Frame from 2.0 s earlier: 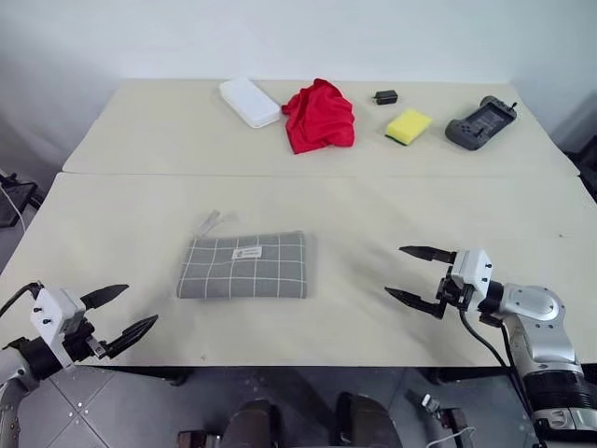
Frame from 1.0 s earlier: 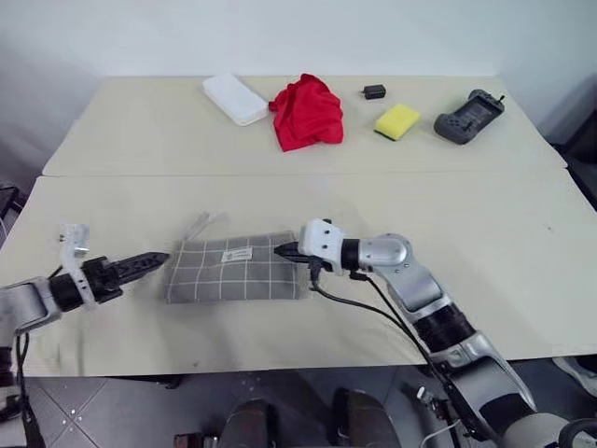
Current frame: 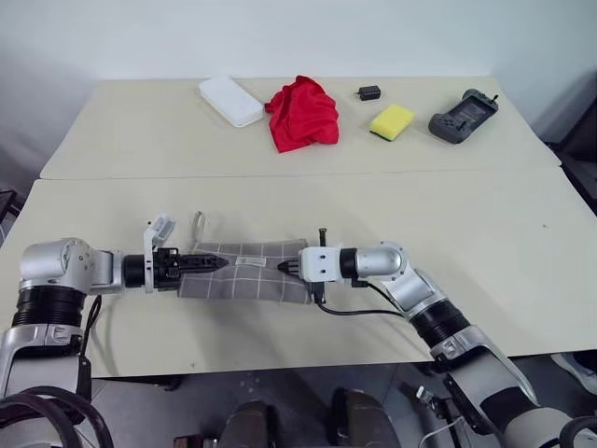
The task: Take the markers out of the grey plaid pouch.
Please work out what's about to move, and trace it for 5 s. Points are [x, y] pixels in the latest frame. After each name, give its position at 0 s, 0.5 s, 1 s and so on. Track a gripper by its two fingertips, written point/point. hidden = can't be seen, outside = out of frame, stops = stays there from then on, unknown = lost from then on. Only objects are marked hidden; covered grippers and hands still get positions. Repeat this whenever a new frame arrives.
grey plaid pouch: [244, 270] [255, 272] [250, 189] [291, 197] [298, 214] [298, 214] [298, 214] [298, 216] [299, 220] [300, 225] [302, 229]
left gripper: [220, 262]/[229, 262] [227, 271]/[233, 269] [221, 193]/[226, 192] [264, 202]/[267, 204] [286, 223]/[289, 220] [284, 224]/[286, 221] [284, 224]/[286, 221] [284, 224]/[286, 221] [283, 231]/[286, 231] [282, 238]/[285, 241] [280, 243]/[283, 247]
right gripper: [277, 267]/[283, 269] [282, 265]/[287, 267] [370, 194]/[356, 238] [332, 189]/[319, 223] [312, 202]/[292, 220] [319, 211]/[302, 235] [321, 191]/[304, 213] [312, 207]/[299, 232] [343, 196]/[337, 212] [375, 184]/[374, 192] [388, 179]/[387, 190]

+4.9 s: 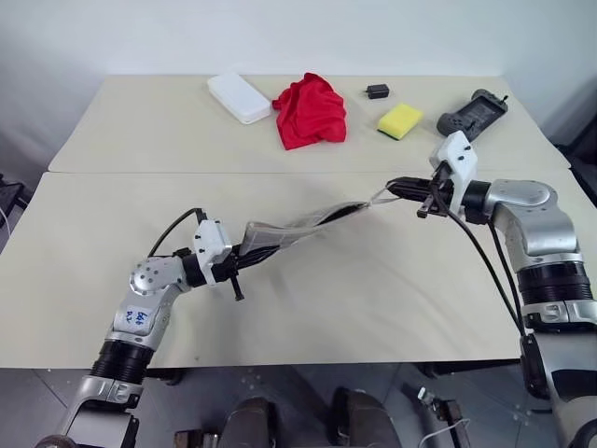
grey plaid pouch: [300, 229] [308, 229] [328, 249] [343, 252] [332, 241] [333, 241] [331, 241] [329, 242] [326, 239] [324, 234] [327, 231]
left gripper: [279, 243]/[282, 246] [285, 244]/[288, 247] [302, 256]/[305, 259] [309, 255]/[312, 259] [307, 246]/[310, 250] [309, 246]/[311, 250] [309, 251]/[311, 255] [309, 256]/[311, 260] [304, 254]/[306, 261] [298, 246]/[301, 258] [296, 242]/[300, 257]
right gripper: [386, 184]/[388, 189] [393, 159]/[382, 194] [465, 189]/[445, 225] [408, 186]/[402, 221] [373, 220]/[373, 224] [353, 227]/[354, 230] [338, 235]/[340, 239] [322, 243]/[325, 248] [318, 242]/[321, 249] [316, 237]/[320, 246] [320, 232]/[324, 243]

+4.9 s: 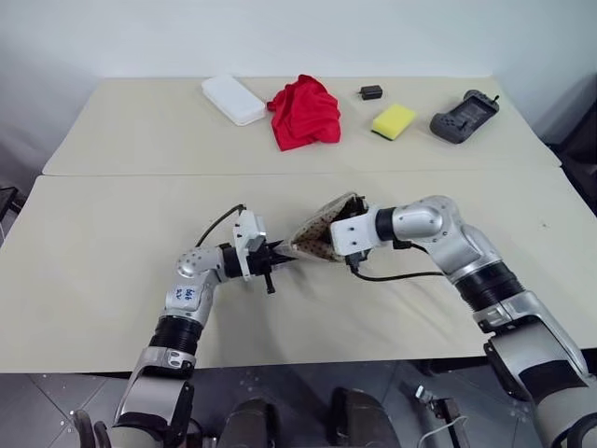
green-capped highlighter: hidden hidden [354, 233] [353, 231] hidden hidden hidden [334, 227] [340, 228] [349, 233] [358, 240]
left gripper: [295, 242]/[298, 258] [301, 244]/[304, 255] [306, 246]/[309, 252] [306, 246]/[309, 252] [299, 246]/[303, 256] [294, 244]/[298, 256] [289, 242]/[295, 254] [285, 240]/[291, 252] [290, 239]/[295, 247] [300, 243]/[303, 246] [306, 247]/[309, 251]
right gripper: [320, 232]/[324, 244] [323, 229]/[326, 243] [325, 225]/[328, 242] [322, 226]/[324, 241] [314, 232]/[318, 244] [312, 233]/[316, 243] [313, 230]/[316, 239] [313, 227]/[317, 234] [332, 215]/[331, 230] [356, 205]/[349, 228] [356, 216]/[354, 242]

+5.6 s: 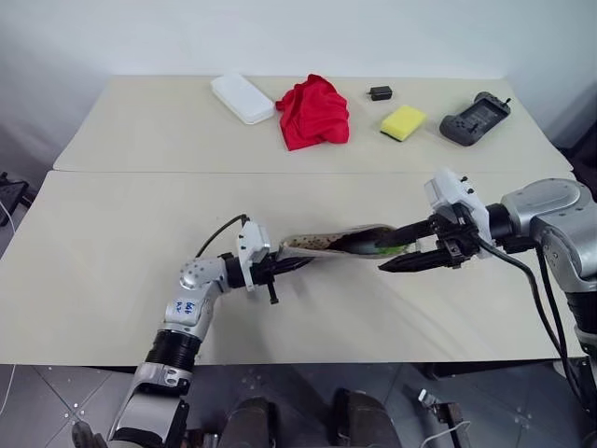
grey plaid pouch: [345, 244] [344, 242] [347, 246] [344, 245] [344, 244] [357, 253] [370, 254] [379, 261] [381, 262] [369, 258] [359, 253]
green-capped highlighter: [371, 248] [371, 246] [370, 245] [376, 243] [416, 226] [479, 248] [479, 267] [482, 272] [481, 271] [480, 271] hidden
black marker with red cap: hidden hidden hidden hidden [348, 247] [362, 256] [373, 253] [376, 257] hidden hidden hidden
left gripper: [312, 254]/[315, 258] [315, 256]/[318, 262] [308, 256]/[311, 270] [308, 255]/[310, 266] [312, 253]/[315, 256] [320, 263]/[322, 266] [331, 259]/[333, 263] [337, 262]/[339, 266] [342, 266]/[343, 271] [334, 264]/[337, 277] [328, 260]/[331, 274]
right gripper: [374, 244]/[378, 267] [351, 238]/[364, 248] [362, 238]/[367, 254] [373, 235]/[376, 253] [427, 221]/[419, 241] [491, 240]/[476, 257] [484, 210]/[470, 250] [410, 245]/[408, 258] [369, 258]/[371, 263] [362, 256]/[364, 263] [349, 254]/[353, 262]

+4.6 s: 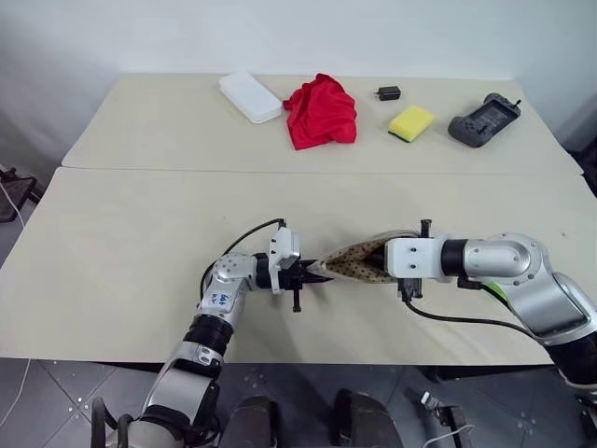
grey plaid pouch: [367, 258] [357, 251] [347, 243] [335, 234] [332, 230] [340, 233] [345, 245] [340, 238] [337, 237] [334, 235] [328, 233]
left gripper: [332, 263]/[335, 278] [327, 259]/[329, 273] [321, 253]/[323, 267] [310, 248]/[313, 262] [303, 245]/[306, 260] [303, 241]/[307, 256] [301, 247]/[304, 264] [300, 252]/[303, 257] [299, 251]/[302, 260] [298, 251]/[301, 263] [296, 248]/[298, 263]
right gripper: [361, 256]/[364, 262] [346, 253]/[350, 262] [332, 245]/[336, 256] [320, 236]/[323, 247] [316, 232]/[320, 243] [324, 237]/[327, 246] [331, 245]/[334, 252] [354, 241]/[355, 246] [338, 242]/[340, 249] [322, 243]/[325, 251] [305, 244]/[309, 254]

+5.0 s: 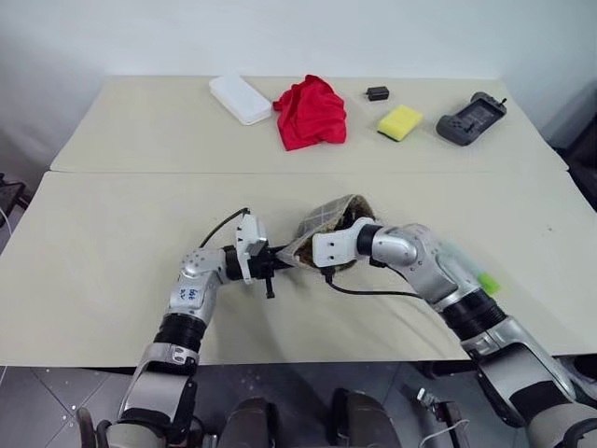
grey plaid pouch: [328, 233] [328, 232] [334, 226] [336, 216] [342, 209] [342, 202] [335, 202] [310, 205] [218, 203] [157, 219] [140, 237]
black marker with red cap: hidden hidden hidden hidden hidden [370, 221] [389, 219] [429, 258] [453, 267] [449, 264] [445, 263]
left gripper: [296, 248]/[298, 263] [294, 243]/[297, 258] [301, 233]/[305, 241] [311, 223]/[316, 227] [312, 222]/[317, 226] [308, 219]/[313, 224] [305, 218]/[309, 222] [280, 219]/[284, 223] [202, 219]/[206, 221] [121, 241]/[139, 241] [69, 272]/[106, 269]
right gripper: [305, 244]/[309, 254] [308, 243]/[311, 252] [318, 237]/[321, 244] [323, 227]/[326, 233] [332, 221]/[334, 227] [342, 215]/[344, 222] [374, 209]/[371, 222] [424, 247]/[415, 256] [440, 240]/[429, 267] [415, 225]/[402, 273] [411, 230]/[399, 276]

